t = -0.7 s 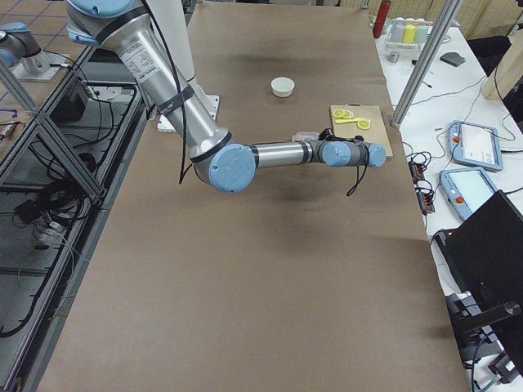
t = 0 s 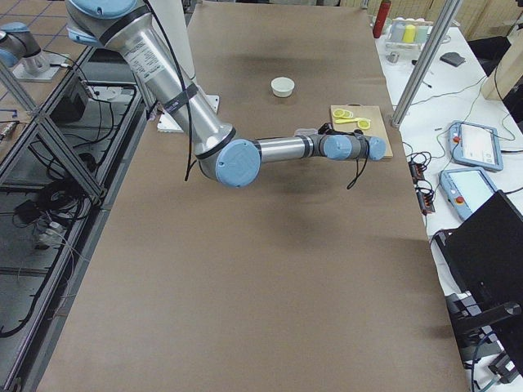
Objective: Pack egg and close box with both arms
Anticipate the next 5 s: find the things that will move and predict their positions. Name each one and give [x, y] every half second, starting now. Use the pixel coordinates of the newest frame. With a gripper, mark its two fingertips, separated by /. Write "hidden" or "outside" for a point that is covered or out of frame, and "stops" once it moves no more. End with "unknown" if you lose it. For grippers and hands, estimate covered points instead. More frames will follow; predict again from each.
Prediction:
robot's right gripper: [313, 138]/[313, 138] [314, 133]/[314, 133] [318, 133]/[318, 133] [326, 149]/[326, 149] [338, 191]/[338, 191] [344, 240]/[344, 240] [342, 277]/[342, 277] [340, 300]/[340, 300] [337, 302]/[337, 303] [332, 289]/[339, 314] [333, 274]/[339, 307]

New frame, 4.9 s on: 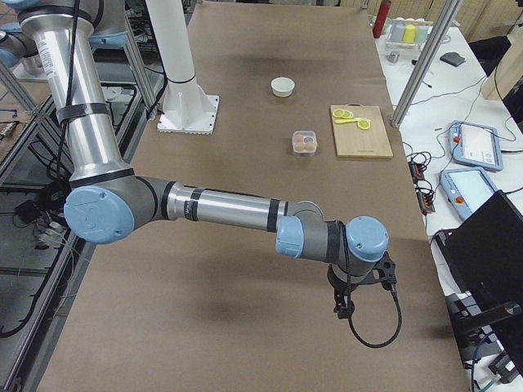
robot's left gripper: outside/[309, 1] outside/[308, 1] outside/[309, 0] outside outside outside outside stops
robot's right gripper: [332, 278]/[338, 311] [336, 258]/[342, 290] [338, 248]/[344, 280] [337, 239]/[342, 270] [337, 239]/[342, 270] [337, 239]/[342, 270] [336, 240]/[341, 271] [333, 242]/[338, 273] [329, 246]/[333, 277] [322, 252]/[325, 282] [323, 250]/[326, 280]

